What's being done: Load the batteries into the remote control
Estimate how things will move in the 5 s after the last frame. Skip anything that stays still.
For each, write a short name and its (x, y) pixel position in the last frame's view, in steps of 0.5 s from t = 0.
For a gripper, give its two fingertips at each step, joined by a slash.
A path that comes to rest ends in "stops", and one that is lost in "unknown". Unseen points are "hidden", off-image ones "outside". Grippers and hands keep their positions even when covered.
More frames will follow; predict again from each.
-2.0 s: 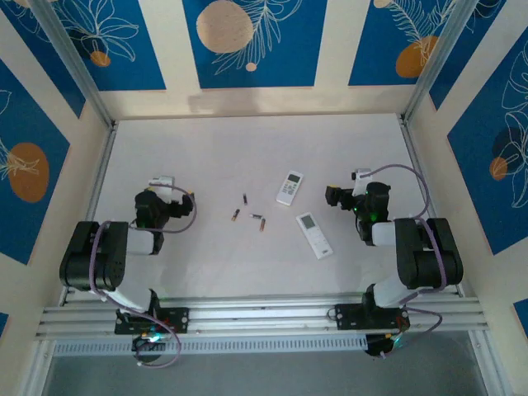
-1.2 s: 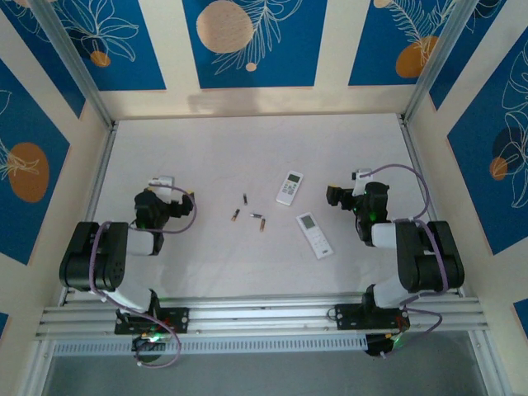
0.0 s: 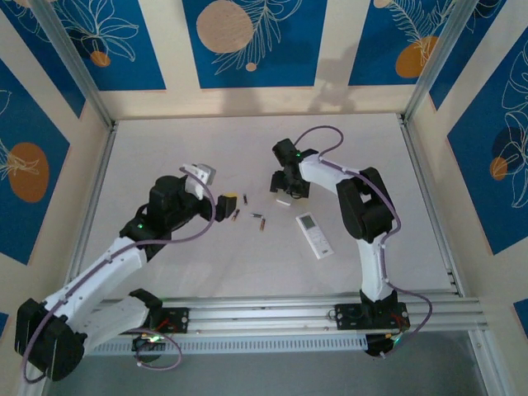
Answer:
white remote control with rounded corners: (290, 188) (272, 187) (255, 187) (234, 186) (232, 183) (259, 148) (253, 140) (259, 143) (260, 141) (252, 138) (245, 139)
white battery cover: hidden hidden hidden hidden hidden (274, 158) (268, 151) (273, 155) (273, 153) (266, 151) (260, 153)
robot's left gripper: (209, 181)/(235, 195) (227, 172)/(249, 169) (252, 168)/(254, 166) (224, 174)/(227, 171) (216, 175)/(223, 165) (224, 139)/(232, 129) (230, 129)/(231, 121) (235, 134)/(237, 124) (246, 140)/(249, 132) (250, 135)/(251, 130) (248, 131)/(249, 130)
robot's right gripper: (278, 189)/(299, 192) (272, 181)/(284, 182) (250, 187)/(260, 183) (238, 214)/(249, 194) (233, 187)/(236, 183) (263, 152)/(265, 151) (258, 143)/(259, 145) (263, 148)/(264, 149) (267, 146)/(268, 147) (256, 147)/(256, 148) (260, 149)/(262, 155)

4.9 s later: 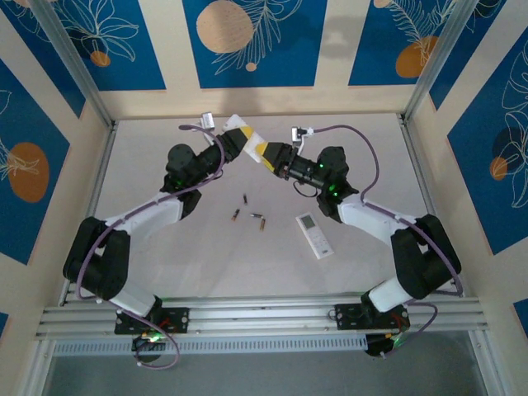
white remote control with rounded corners: (246, 139) (243, 139) (242, 141) (241, 144) (236, 151) (245, 163) (258, 168) (261, 167) (252, 190) (243, 242) (247, 250)
white battery cover: (261, 153) (258, 154) (259, 156) (264, 162) (279, 173) (291, 189) hidden hidden hidden (295, 196) (295, 196)
robot's left gripper: (251, 131)/(251, 129) (248, 130)/(250, 130) (246, 131)/(248, 130) (234, 132)/(236, 130) (225, 135)/(228, 134) (250, 157)/(253, 156) (263, 159)/(265, 158) (265, 162)/(268, 161) (209, 149)/(235, 147) (192, 159)/(221, 156) (195, 171)/(222, 169)
robot's right gripper: (257, 147)/(259, 153) (257, 153)/(259, 158) (255, 152)/(257, 155) (260, 160)/(262, 162) (278, 165)/(278, 165) (290, 177)/(299, 183) (264, 193)/(278, 178) (256, 186)/(263, 178) (256, 211)/(264, 199) (249, 268)/(254, 254) (262, 265)/(261, 250)

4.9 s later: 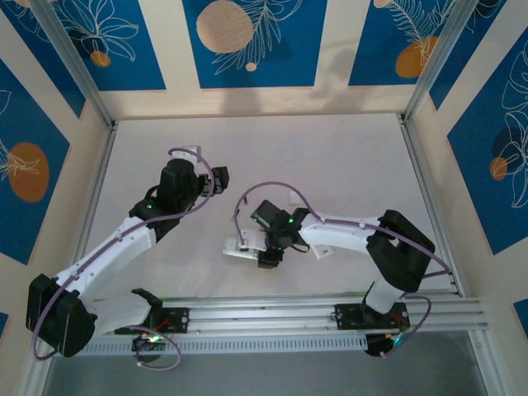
black and silver battery: hidden hidden (256, 216) hidden hidden hidden hidden hidden hidden hidden (271, 248)
robot's left gripper: (194, 170)/(222, 169) (197, 171)/(225, 170) (198, 171)/(226, 170) (198, 173)/(225, 172) (208, 182)/(235, 184) stops
robot's right gripper: (261, 261)/(261, 246) (264, 263)/(263, 247) (257, 235)/(265, 217) (252, 205)/(264, 199) (252, 217)/(259, 211) (257, 212)/(257, 211) (269, 227)/(270, 227) (274, 244)/(274, 244) (272, 244)/(273, 244) stops

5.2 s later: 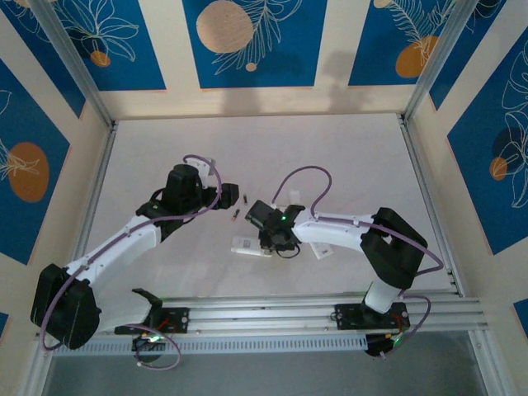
robot's left gripper: (208, 185)/(234, 187) (217, 214)/(236, 214) (229, 244)/(242, 242) (233, 247)/(243, 245) stops

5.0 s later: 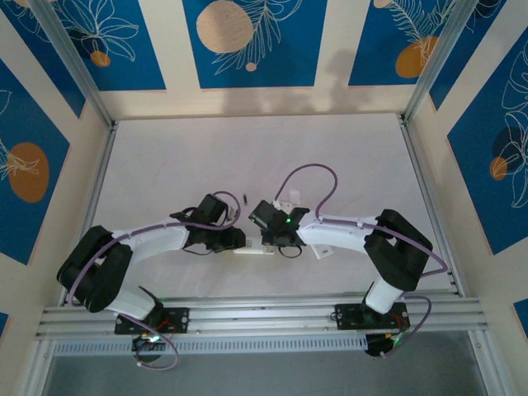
robot's left gripper: (234, 247)/(244, 245) (234, 247)/(244, 245) (234, 247)/(244, 245) (234, 247)/(244, 245) (235, 246)/(245, 244) (235, 246)/(245, 244) (235, 246)/(245, 244) (234, 246)/(245, 244) (217, 224)/(241, 224) (212, 224)/(236, 226) (212, 223)/(237, 225)
robot's right gripper: (273, 234)/(276, 234) (271, 238)/(274, 238) (271, 240)/(276, 240) (272, 241)/(275, 241) (273, 244)/(275, 244) (271, 243)/(276, 243) (272, 241)/(276, 241) (273, 242)/(276, 242) (265, 212)/(274, 213) (262, 221)/(269, 221) (268, 219)/(269, 219)

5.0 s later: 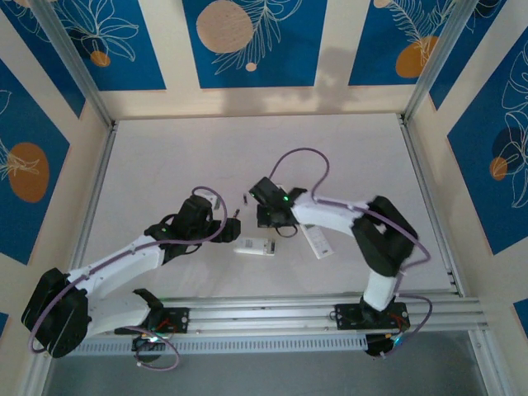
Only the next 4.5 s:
robot's left gripper: (212, 223)/(237, 225) (212, 222)/(238, 225) (213, 223)/(238, 225) (212, 223)/(238, 226) (218, 231)/(240, 234) (228, 239)/(243, 240) stops
robot's right gripper: (268, 219)/(269, 219) (271, 231)/(273, 231) (270, 244)/(272, 244) (268, 244)/(273, 244) (268, 244)/(273, 245) (267, 247)/(272, 248) (268, 247)/(271, 247) (269, 244)/(271, 244) (266, 241)/(272, 240) (269, 246)/(274, 246)

